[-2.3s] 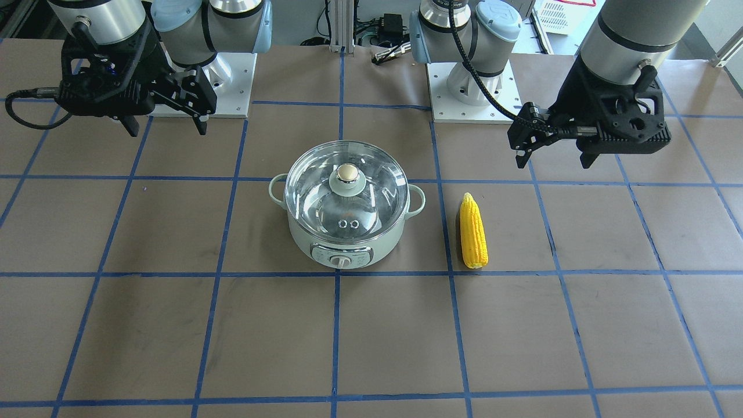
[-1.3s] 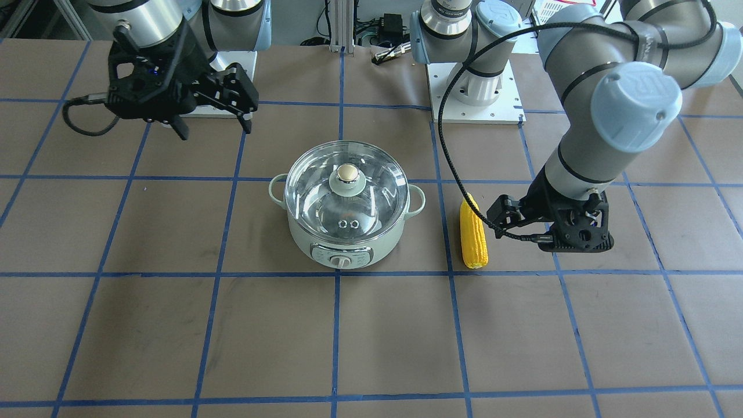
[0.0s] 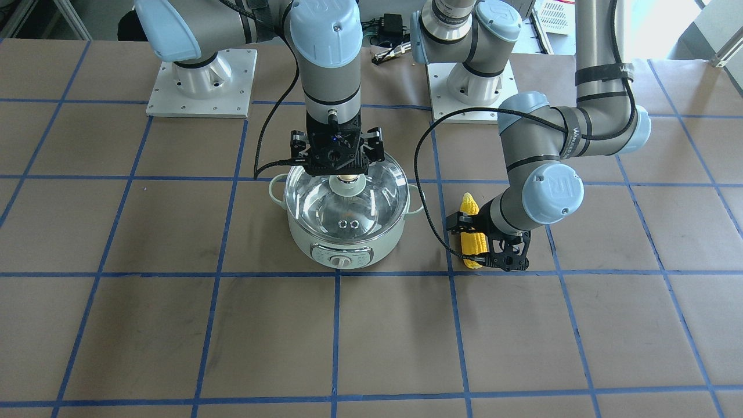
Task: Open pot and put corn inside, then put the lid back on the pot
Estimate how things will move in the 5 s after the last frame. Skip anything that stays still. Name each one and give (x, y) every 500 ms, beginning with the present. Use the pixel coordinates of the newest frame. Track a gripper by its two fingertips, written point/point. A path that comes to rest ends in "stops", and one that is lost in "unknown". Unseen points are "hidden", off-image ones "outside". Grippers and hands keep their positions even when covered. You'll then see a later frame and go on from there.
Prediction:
glass pot lid: (347, 188) (347, 188) (347, 188) (347, 188) (347, 188) (344, 188) (329, 187) (251, 181) (187, 173) (179, 164) (179, 164)
yellow corn cob: (472, 232) (472, 232) (474, 229) (493, 222) (512, 215) (520, 201) (516, 188) (453, 176) (395, 166) (362, 167) (356, 187)
robot's left gripper: (493, 234)/(455, 230) (488, 237)/(451, 234) (476, 236)/(456, 235) (482, 230)/(463, 231) (515, 221)/(498, 222) (533, 197)/(515, 198) (528, 192)/(509, 196) (477, 182)/(458, 185) (396, 160)/(377, 159) (372, 163)/(354, 161) (365, 187)/(348, 186)
robot's right gripper: (362, 178)/(313, 178) (365, 184)/(319, 184) (368, 186)/(326, 186) (366, 186)/(328, 186) (360, 188)/(334, 187) (358, 187)/(334, 187) (348, 178)/(321, 177) (273, 167)/(242, 165) (188, 157)/(155, 156) (184, 150)/(151, 149) (185, 150)/(152, 148)

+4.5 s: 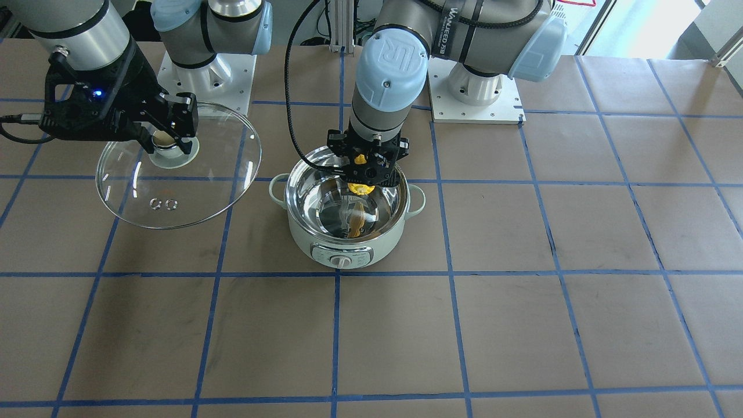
glass pot lid: (179, 164) (179, 164) (179, 163) (185, 163) (243, 172) (300, 180) (339, 186) (346, 187) stops
yellow corn cob: (361, 167) (356, 188) (352, 203) (354, 204) stops
robot's left gripper: (371, 163)/(354, 162) (365, 188)/(348, 186) (364, 193)/(346, 192) (392, 194)/(345, 191) (495, 216)/(440, 216) (570, 201)/(511, 205) (570, 193)/(511, 198) (556, 194)/(497, 197) (552, 193)/(493, 196) stops
robot's right gripper: (184, 150)/(151, 149) (185, 150)/(152, 148) (185, 150)/(152, 148) (187, 149)/(155, 148) (218, 147)/(186, 146) (316, 167)/(287, 165) (353, 177)/(327, 175) (357, 179)/(332, 177) stops

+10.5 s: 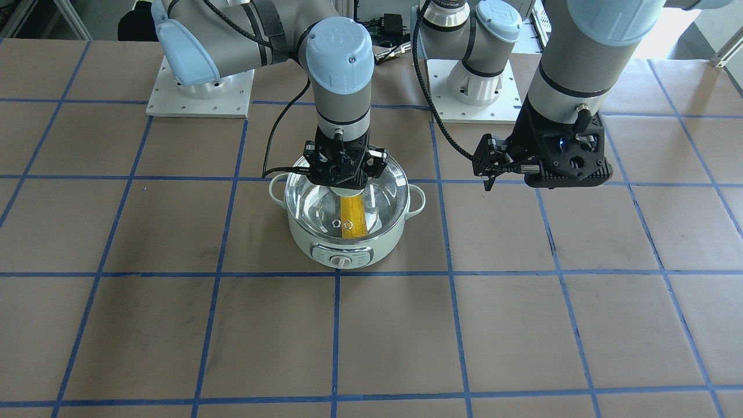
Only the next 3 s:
robot's left gripper: (546, 184)/(489, 187) (546, 185)/(489, 187) (545, 182)/(488, 185) (538, 182)/(481, 183) (529, 163)/(473, 163) stops
robot's right gripper: (358, 189)/(333, 185) (369, 187)/(323, 181) (331, 180)/(278, 175) (229, 165)/(169, 159) (214, 152)/(153, 147) stops

